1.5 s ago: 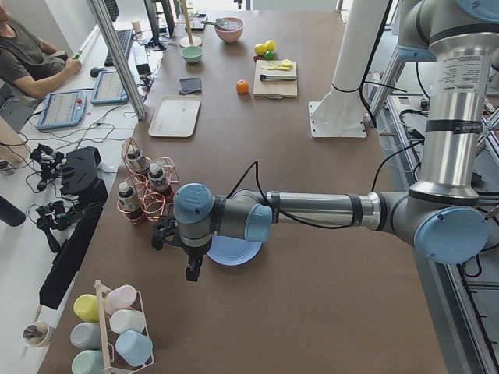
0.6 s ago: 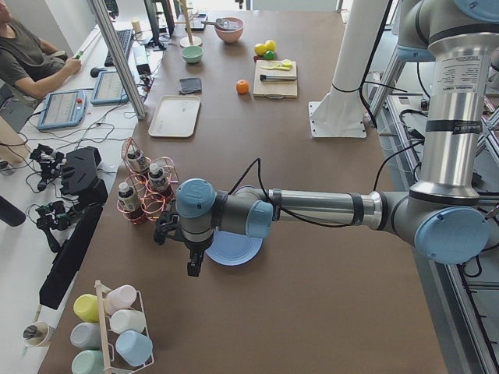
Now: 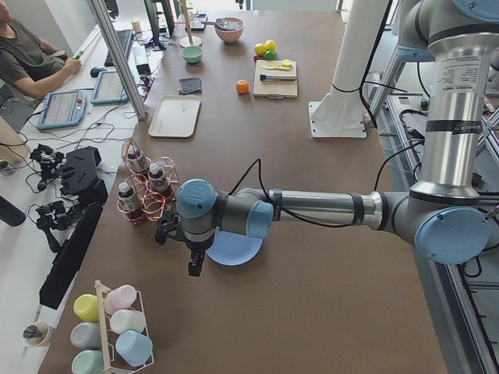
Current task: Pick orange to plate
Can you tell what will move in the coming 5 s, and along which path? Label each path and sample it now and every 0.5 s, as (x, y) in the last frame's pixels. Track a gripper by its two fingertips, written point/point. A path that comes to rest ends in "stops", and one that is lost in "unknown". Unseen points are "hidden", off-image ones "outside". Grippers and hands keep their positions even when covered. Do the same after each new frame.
blue plate: (232, 238) (232, 238) (232, 238) (232, 238) (232, 238) (232, 238) (232, 238) (232, 238) (232, 238) (232, 238) (231, 223)
robot's left gripper: (198, 270)/(205, 243) (198, 271)/(205, 243) (198, 270)/(205, 242) (197, 269)/(205, 241) (200, 266)/(207, 238) (205, 258)/(213, 234) (207, 260)/(215, 236) (208, 271)/(217, 248) (212, 271)/(221, 249) (216, 268)/(224, 249) (219, 263)/(223, 255)
robot's right gripper: (242, 14)/(239, 8) (243, 14)/(239, 8) (244, 14)/(240, 8) (244, 14)/(240, 8) (244, 14)/(240, 8) (244, 16)/(240, 10) (244, 18)/(240, 12) (244, 19)/(240, 14) (245, 20)/(240, 15) stops

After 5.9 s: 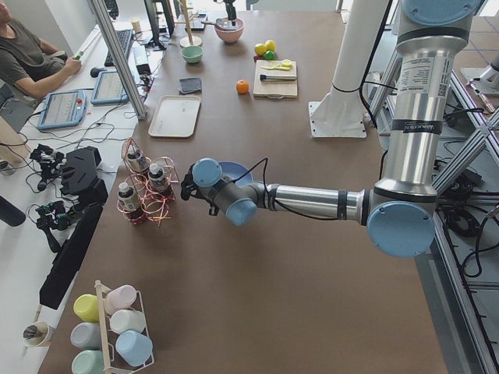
blue plate: (227, 182) (236, 137) (246, 126) (255, 118) (260, 114) stops
orange: (242, 87) (242, 87) (242, 87) (242, 87) (242, 87) (242, 87) (242, 87) hidden hidden hidden (263, 111)
robot's left gripper: (220, 198)/(220, 197) (235, 154)/(235, 153) (254, 137)/(254, 136) (261, 133)/(261, 132) (262, 132)/(262, 131) (262, 131)/(262, 131) (260, 133)/(260, 124) (248, 144)/(247, 128) (244, 153)/(244, 136) (244, 155)/(244, 138) (239, 162)/(238, 144)
robot's right gripper: (234, 31)/(231, 26) (233, 53)/(231, 47) (238, 76)/(237, 69) (242, 86)/(240, 78) (243, 92)/(242, 83) (242, 95)/(242, 88) (239, 95)/(239, 89) (244, 104)/(244, 98) (258, 117)/(257, 110) (262, 120)/(261, 112) (257, 114)/(256, 106)

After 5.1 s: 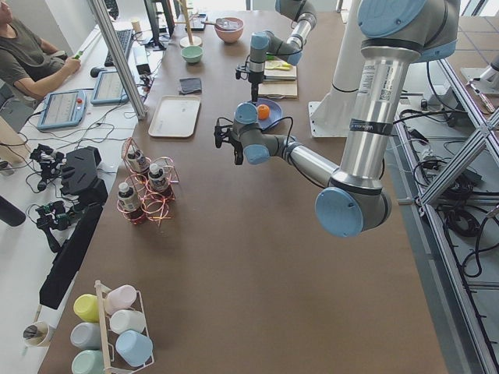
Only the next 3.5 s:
robot's left gripper: (237, 163)/(236, 146) (218, 181)/(221, 161) (202, 224)/(209, 201) (218, 269)/(224, 242) (221, 276)/(226, 248) (221, 278)/(226, 249) stops
robot's right gripper: (254, 111)/(253, 102) (234, 72)/(233, 66) (236, 36)/(233, 30) (246, 18)/(244, 12) stops

